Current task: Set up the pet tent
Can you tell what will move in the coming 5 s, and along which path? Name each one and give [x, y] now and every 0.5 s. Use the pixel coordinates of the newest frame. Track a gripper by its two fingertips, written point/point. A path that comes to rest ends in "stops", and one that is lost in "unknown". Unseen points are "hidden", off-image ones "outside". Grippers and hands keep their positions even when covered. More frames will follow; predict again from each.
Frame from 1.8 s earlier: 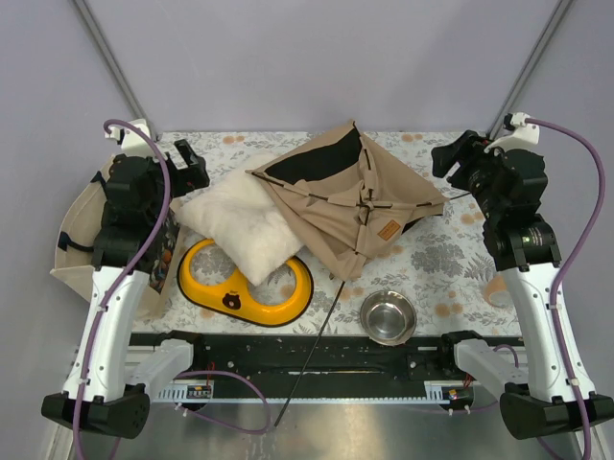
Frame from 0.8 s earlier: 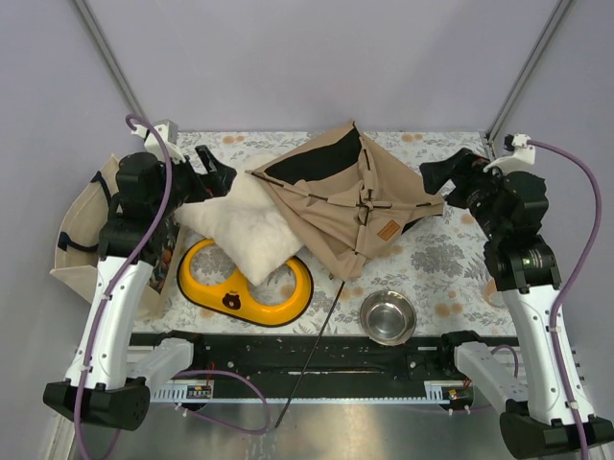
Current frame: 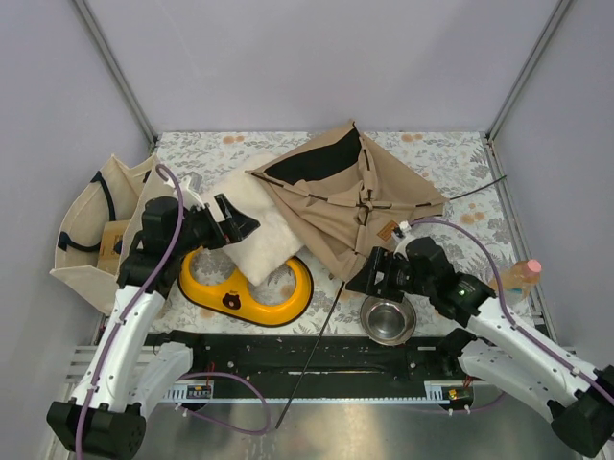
tan fabric pet tent with black poles: [348, 196] [348, 196] [341, 189] [336, 183] [331, 178] [329, 177] [326, 178] [325, 175] stops
robot's left gripper: [234, 228]/[258, 222] [241, 238]/[264, 230] [250, 242]/[272, 236] [269, 245]/[288, 244] [296, 286]/[300, 298] [317, 299]/[322, 306] [326, 307]/[326, 307] [344, 283]/[344, 284] [368, 268]/[369, 269] [372, 261]/[385, 265] [348, 247]/[371, 255]
robot's right gripper: [346, 286]/[366, 291] [329, 297]/[334, 298] [335, 284]/[335, 284] [334, 262]/[334, 262] [325, 248]/[325, 248] [322, 250]/[322, 250] [316, 248]/[341, 258] [341, 299]/[357, 295] [347, 310]/[351, 306] [354, 308]/[354, 308] [360, 307]/[360, 307]

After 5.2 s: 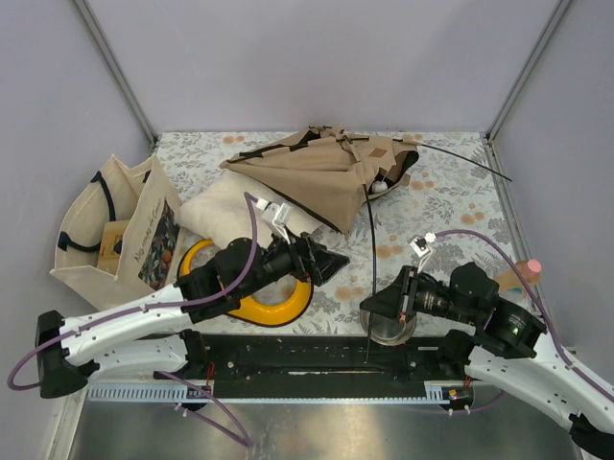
robot's left gripper: [327, 248]/[349, 258] [328, 248]/[351, 261] [339, 227]/[359, 235] [344, 220]/[356, 224] [348, 223]/[348, 223] [352, 227]/[352, 227] [344, 239]/[344, 239] [342, 262]/[342, 262] [335, 279]/[335, 279] [327, 284]/[327, 284] [325, 283]/[326, 283]
robot's right gripper: [360, 303]/[360, 303] [356, 290]/[356, 290] [355, 285]/[355, 285] [356, 283]/[356, 283] [358, 282]/[358, 282] [358, 279]/[358, 279] [353, 270]/[353, 270] [339, 259]/[339, 259] [332, 245]/[332, 245] [330, 232]/[330, 232] [328, 224]/[328, 224]

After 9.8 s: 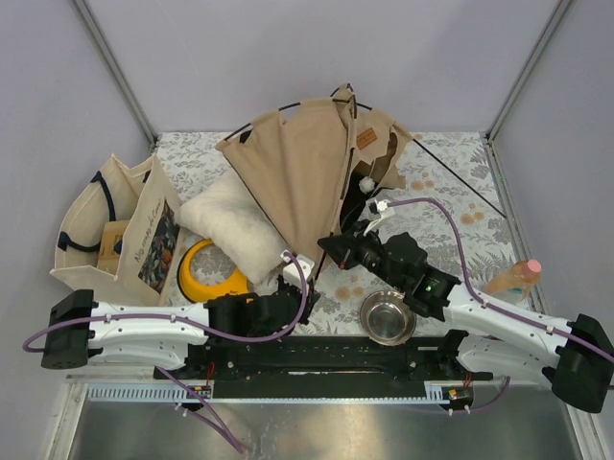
tan fabric pet tent with black poles: [313, 170] [313, 166] [309, 168] [313, 181] [314, 182] [316, 179] [312, 165] [277, 153] [253, 180] [249, 199] [251, 193]
robot's left gripper: [317, 292]/[319, 294] [293, 285]/[315, 298] [245, 254]/[279, 257] [269, 227]/[306, 234] [338, 198]/[366, 205] [347, 180]/[347, 180] [321, 152]/[321, 153] [279, 137]/[280, 137] [222, 177]/[223, 177] [223, 199]/[224, 199] [219, 191]/[220, 192]
robot's right gripper: [321, 239]/[321, 239] [322, 231]/[322, 231] [301, 236]/[321, 234] [358, 224]/[388, 224] [414, 232]/[445, 234] [411, 241]/[442, 242] [406, 242]/[438, 241] [415, 242]/[443, 234] [418, 242]/[448, 228] [382, 255]/[415, 237] [383, 251]/[394, 245]

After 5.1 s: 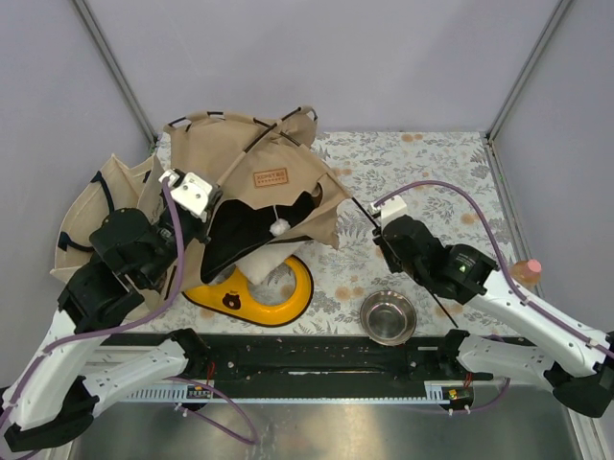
tan fabric pet tent with black poles: [251, 192] [283, 175] [319, 165] [318, 160] [316, 159] [315, 158] [315, 157] [315, 156] [314, 150] stops
robot's left gripper: [222, 189]/[222, 189] [232, 166]/[238, 170] [204, 139]/[249, 150] [247, 203]/[277, 217] [322, 284]/[337, 305] [328, 283]/[339, 292] [336, 284]/[343, 290] [338, 288]/[338, 288] [347, 273]/[347, 274] [352, 269]/[352, 269] [352, 269]/[353, 269]
robot's right gripper: [386, 249]/[393, 245] [400, 240]/[400, 240] [357, 251]/[357, 251] [335, 242]/[335, 242] [329, 233]/[330, 233] [325, 234]/[325, 234] [323, 234]/[323, 234] [331, 250]/[356, 245] [333, 313]/[343, 303] [345, 296]/[355, 286] [334, 293]/[341, 285]

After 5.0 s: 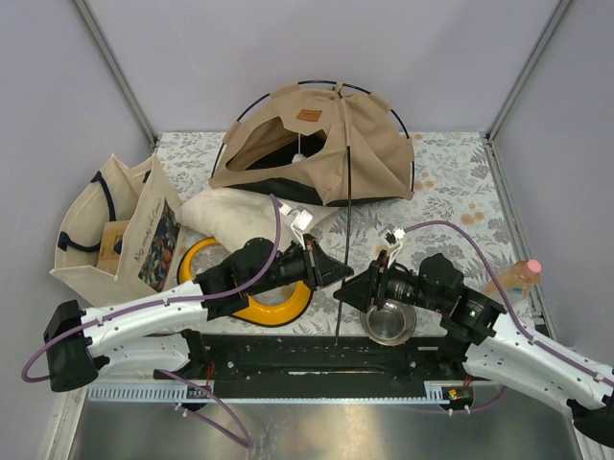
tan fabric pet tent with black poles: [315, 149] [314, 149] [314, 149] [314, 149] [314, 149] [314, 149] [311, 153] [314, 167] [319, 172] stops
robot's left gripper: [352, 269]/[353, 269] [344, 260]/[358, 268] [298, 224]/[323, 231] [308, 201]/[328, 207] [324, 203]/[333, 206] [328, 202]/[328, 202] [322, 217]/[322, 217] [317, 261]/[317, 261] [313, 280]/[313, 280] stops
robot's right gripper: [334, 293]/[341, 285] [335, 290]/[335, 290] [338, 292]/[338, 292] [339, 292]/[339, 292] [340, 292]/[340, 292] [341, 291]/[341, 291] [331, 282]/[331, 282] [321, 255]/[321, 255] [322, 231]/[322, 231] [320, 226]/[320, 226] [322, 224]/[322, 224]

